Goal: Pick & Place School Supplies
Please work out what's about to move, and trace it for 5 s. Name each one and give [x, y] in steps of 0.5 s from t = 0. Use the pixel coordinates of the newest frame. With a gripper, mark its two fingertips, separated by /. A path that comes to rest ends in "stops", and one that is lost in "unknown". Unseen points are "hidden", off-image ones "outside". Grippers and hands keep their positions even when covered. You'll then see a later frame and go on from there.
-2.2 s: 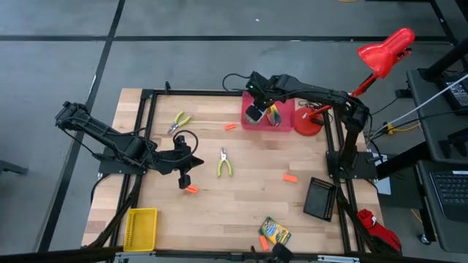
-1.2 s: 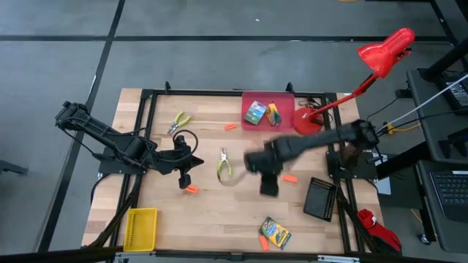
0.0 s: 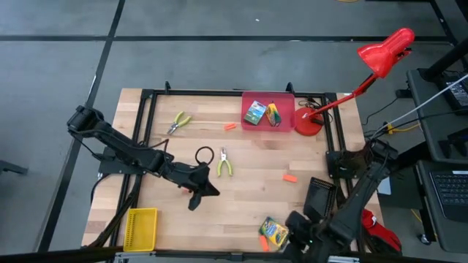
yellow and green crayon box: [275, 232] [275, 232] [275, 232] [277, 233] [277, 234] [277, 234] [275, 232] [264, 223] [245, 192] [244, 181] [246, 173]
robot's left gripper: [219, 194]/[219, 194] [218, 195]/[218, 195] [217, 196]/[217, 196] [218, 195]/[218, 195] [218, 195]/[218, 195] [218, 195]/[218, 195] [218, 195]/[218, 195] [218, 194]/[218, 194] [217, 195]/[217, 195] [211, 198]/[211, 198] [210, 198]/[210, 198]
robot's right gripper: [286, 236]/[288, 232] [271, 228]/[273, 223] [266, 229]/[266, 229] [265, 229]/[265, 228] [261, 223]/[261, 223] [265, 227]/[265, 227] [261, 225]/[261, 225] [251, 214]/[251, 214] [240, 180]/[240, 180] [245, 168]/[245, 168] [244, 161]/[244, 161]

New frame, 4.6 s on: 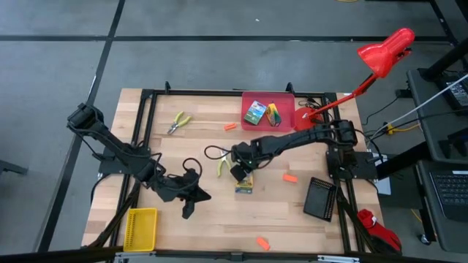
yellow and green crayon box: [245, 180] [246, 171] [245, 171] [245, 170] [245, 170] [245, 170] [245, 170] [244, 170] [242, 169] [240, 163] [241, 153]
robot's left gripper: [211, 198]/[211, 198] [210, 198]/[210, 198] [209, 198]/[209, 198] [209, 198]/[209, 198] [209, 197]/[209, 197] [209, 197]/[209, 197] [209, 197]/[209, 197] [210, 196]/[210, 197] [210, 197]/[210, 197] [211, 203]/[211, 203] [229, 185]/[230, 185]
robot's right gripper: [245, 167]/[245, 167] [244, 159]/[244, 159] [244, 157]/[244, 157] [243, 160]/[243, 160] [239, 158]/[239, 158] [239, 157]/[239, 157] [240, 158]/[240, 158] [241, 158]/[241, 158] [239, 160]/[239, 160] [240, 152]/[240, 152] [240, 152]/[240, 152]

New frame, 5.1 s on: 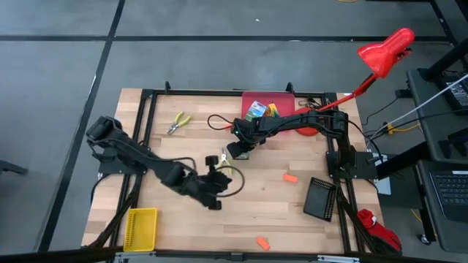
robot's left gripper: [231, 180]/[231, 180] [236, 168]/[234, 177] [240, 159]/[239, 167] [240, 160]/[239, 167] [241, 159]/[240, 165] [245, 156]/[244, 162] [245, 155]/[244, 161] [244, 155]/[243, 162] [244, 155]/[243, 160] stops
robot's right gripper: [240, 152]/[240, 152] [239, 151]/[239, 151] [239, 150]/[239, 150] [238, 150]/[238, 150] [238, 150]/[238, 150] [237, 149]/[237, 149] [237, 148]/[237, 148] [237, 148]/[237, 148] [237, 148]/[237, 148] [237, 149]/[237, 149] [231, 146]/[232, 145]

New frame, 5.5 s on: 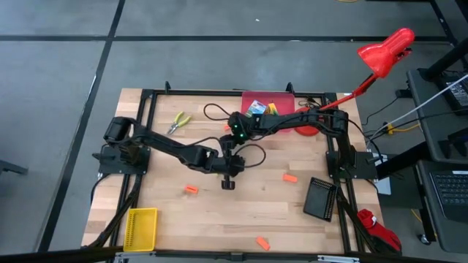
yellow and green crayon box: hidden hidden [219, 170] [225, 157] [236, 134] [246, 112] [262, 111] [258, 110] [255, 106] stops
robot's left gripper: [241, 165]/[241, 165] [234, 172]/[234, 172] [225, 177]/[225, 177] [220, 158]/[220, 158] [227, 132]/[227, 132] [242, 105]/[242, 105] [262, 102]/[262, 102] [258, 100]/[259, 104] [230, 134]/[229, 139] [216, 155]/[214, 163] [212, 168]/[210, 177]
robot's right gripper: [226, 144]/[229, 143] [217, 138]/[220, 137] [217, 129]/[219, 127] [231, 132]/[233, 129] [249, 163]/[251, 159] [258, 166]/[261, 163] [258, 159]/[261, 157] [260, 154]/[263, 152] [277, 181]/[281, 178] [288, 181]/[290, 177] [285, 191]/[288, 185]

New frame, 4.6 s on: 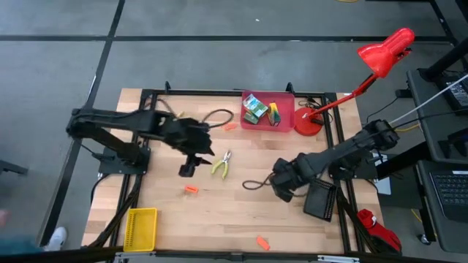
small orange eraser: hidden hidden [290, 178] [290, 178] [290, 178] hidden hidden [283, 189] [273, 195] [262, 194] [251, 190]
robot's left gripper: [214, 156]/[211, 164] [213, 172]/[212, 181] [217, 182]/[217, 191] [208, 181]/[209, 190] [202, 177]/[203, 186] [199, 182]/[200, 191] [198, 184]/[199, 190] [198, 183]/[199, 187] [194, 179]/[195, 181] [203, 179]/[204, 185] [237, 187]/[237, 199]
robot's right gripper: [289, 182]/[292, 178] [290, 191]/[291, 184] [299, 185]/[300, 177] [295, 182]/[296, 174] [291, 185]/[293, 177] [289, 181]/[291, 174] [289, 178]/[290, 174] [287, 187]/[288, 186] [273, 198]/[274, 197] [255, 191]/[256, 190] [247, 188]/[247, 187]

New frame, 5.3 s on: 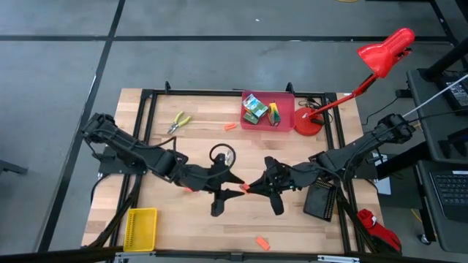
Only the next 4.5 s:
small orange eraser: [245, 188] [244, 185] [244, 183] hidden hidden hidden hidden hidden hidden [136, 242]
robot's left gripper: [244, 183]/[244, 193] [246, 181]/[246, 189] [246, 181]/[246, 186] [245, 182]/[245, 184] [222, 187]/[222, 189] [183, 211]/[184, 213] [147, 223]/[148, 225] [135, 231]/[136, 233] [137, 229]/[140, 232] [155, 215]/[160, 222]
robot's right gripper: [246, 189]/[246, 188] [246, 188]/[246, 187] [245, 186]/[245, 185] [244, 188]/[244, 182] [245, 181]/[245, 174] [250, 178]/[249, 171] [255, 181]/[254, 173] stops

